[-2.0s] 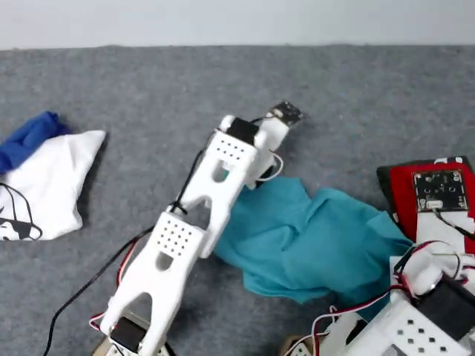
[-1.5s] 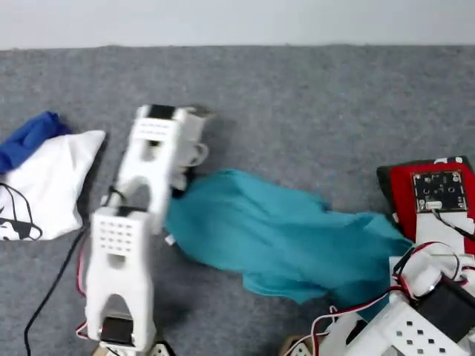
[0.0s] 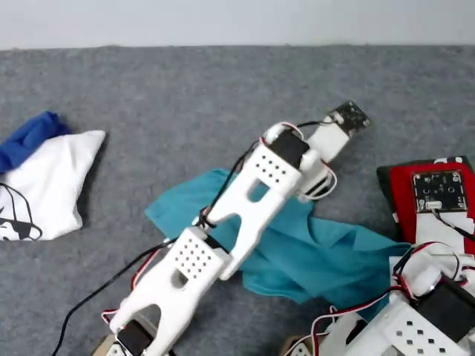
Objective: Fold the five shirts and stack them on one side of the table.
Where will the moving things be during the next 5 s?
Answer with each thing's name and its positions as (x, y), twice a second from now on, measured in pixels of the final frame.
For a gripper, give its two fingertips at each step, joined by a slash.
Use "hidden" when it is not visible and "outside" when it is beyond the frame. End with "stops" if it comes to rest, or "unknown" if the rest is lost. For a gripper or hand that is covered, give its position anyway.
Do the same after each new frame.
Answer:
teal printed T-shirt: (282, 237) (282, 237) (282, 234) (286, 214) (292, 186) (271, 207) (248, 208) (250, 184) (250, 186) (249, 200) (250, 218)
left gripper: (294, 202)/(307, 208) (301, 213)/(308, 218) (279, 181)/(284, 184) (237, 127)/(243, 129) (192, 72)/(200, 74) (83, 96)/(104, 98) (87, 99)/(105, 100) (153, 72)/(161, 72) (162, 95)/(167, 96) (158, 120)/(163, 121) (154, 157)/(160, 159)
right gripper: (410, 251)/(417, 251) (410, 251)/(417, 251) (409, 248)/(416, 248) (412, 204)/(426, 201) (416, 133)/(443, 125) (458, 157)/(473, 153) (408, 127)/(415, 126) (324, 57)/(332, 55) (310, 64)/(317, 62) (314, 117)/(321, 115) (321, 190)/(328, 188)

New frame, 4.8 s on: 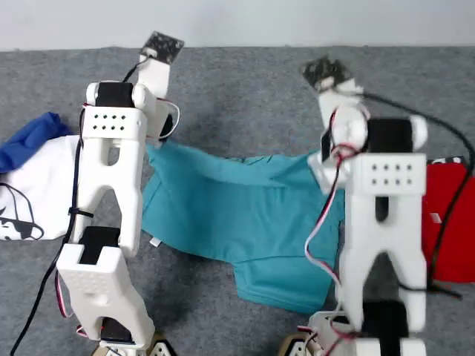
teal printed T-shirt: (251, 215) (250, 223) (250, 225) (249, 225) (249, 225) (246, 225) (253, 222) (264, 220) (273, 218) stops
left gripper: (156, 141)/(161, 142) (152, 182)/(158, 184) (148, 196)/(154, 199) (143, 200)/(149, 204) (122, 176)/(129, 179) (129, 197)/(136, 201) (129, 197)/(136, 201) (150, 189)/(158, 193) (170, 179)/(179, 183) (182, 163)/(187, 165) (182, 163)/(187, 165)
right gripper: (321, 162)/(327, 159) (321, 233)/(328, 231) (317, 265)/(323, 263) (320, 260)/(326, 258) (330, 227)/(337, 225) (329, 215)/(335, 213) (343, 208)/(350, 206) (365, 204)/(375, 203) (369, 213)/(382, 210) (319, 263)/(329, 258) (321, 291)/(331, 286)

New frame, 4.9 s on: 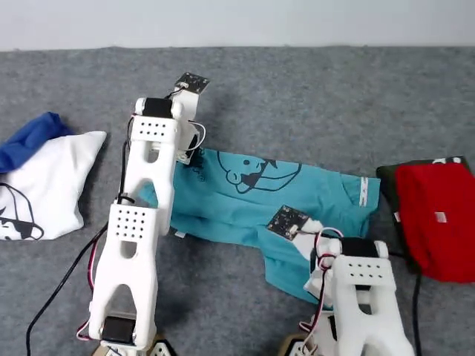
left gripper: (182, 163)/(187, 165) (182, 163)/(187, 165) (182, 163)/(187, 165) (182, 163)/(187, 165) (182, 163)/(187, 165) (182, 163)/(187, 165) (182, 163)/(187, 165) (182, 163)/(187, 166) (182, 164)/(188, 167) (175, 175)/(183, 179) (158, 200)/(170, 206)
right gripper: (321, 291)/(331, 286) (322, 292)/(331, 286) (319, 284)/(329, 279) (312, 275)/(322, 269) (310, 278)/(319, 273) (323, 284)/(331, 280) (329, 289)/(336, 285) (328, 290)/(335, 287) (326, 291)/(333, 288) (329, 290)/(336, 287) (340, 286)/(346, 282)

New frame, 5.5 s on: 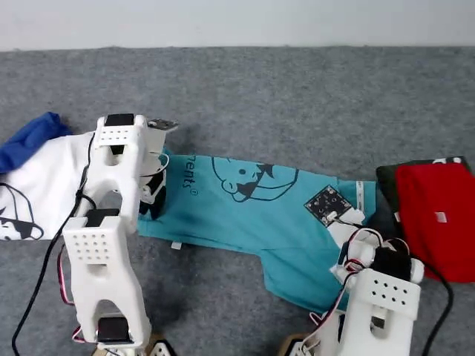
left gripper: (142, 213)/(154, 219) (155, 209)/(167, 216) (155, 220)/(167, 227) (151, 237)/(163, 243) (138, 231)/(149, 238) (138, 242)/(148, 251) (140, 248)/(148, 257) (140, 248)/(148, 257) (140, 248)/(148, 257) (141, 242)/(150, 251) (148, 208)/(159, 215)
right gripper: (343, 282)/(350, 278) (348, 285)/(354, 282) (349, 286)/(355, 283) (349, 286)/(355, 283) (349, 295)/(357, 289) (354, 286)/(359, 273) (353, 287)/(358, 277) (354, 277)/(359, 267) (355, 267)/(360, 257) (358, 249)/(366, 239) (350, 213)/(361, 205)

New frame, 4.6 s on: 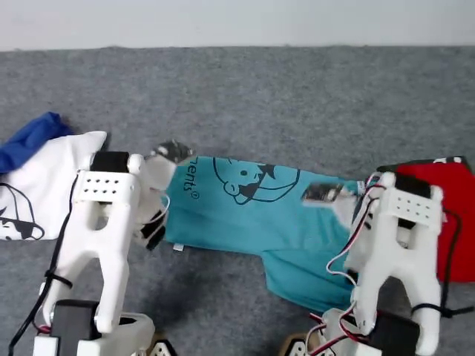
teal printed T-shirt: (266, 222) (266, 222) (266, 222) (267, 221) (274, 208) stops
left gripper: (141, 240)/(150, 249) (149, 200)/(161, 206) (161, 177)/(171, 182) (163, 181)/(171, 184) (166, 151)/(173, 154) (161, 159)/(168, 162) (148, 149)/(157, 154) (141, 143)/(151, 149) (141, 151)/(151, 156) (140, 158)/(151, 163) (140, 166)/(151, 172)
right gripper: (359, 245)/(367, 234) (347, 205)/(360, 197) (345, 194)/(358, 188) (348, 188)/(355, 185) (351, 171)/(357, 168) (355, 174)/(361, 171) (364, 187)/(376, 181) (367, 228)/(376, 217) (363, 250)/(371, 238) (358, 272)/(365, 260) (354, 290)/(360, 280)

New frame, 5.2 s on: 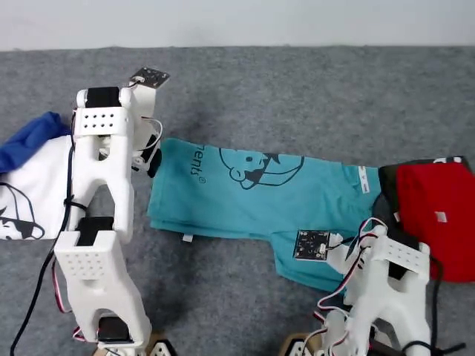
teal printed T-shirt: (273, 208) (274, 211) (271, 205) (267, 202) (262, 199) stops
left gripper: (140, 171)/(151, 177) (140, 171)/(151, 177) (140, 171)/(151, 177) (140, 172)/(151, 178) (140, 172)/(151, 178) (141, 180)/(158, 187) (142, 181)/(164, 186) (143, 184)/(181, 183) (153, 192)/(182, 193) (166, 194)/(179, 196) (170, 194)/(176, 196)
right gripper: (353, 292)/(358, 284) (354, 291)/(358, 286) (364, 263)/(368, 257) (358, 241)/(363, 236) (353, 219)/(359, 214) (351, 210)/(360, 205) (357, 206)/(370, 200) (367, 186)/(385, 182) (385, 189)/(403, 186) (395, 192)/(412, 190) (394, 193)/(411, 191)

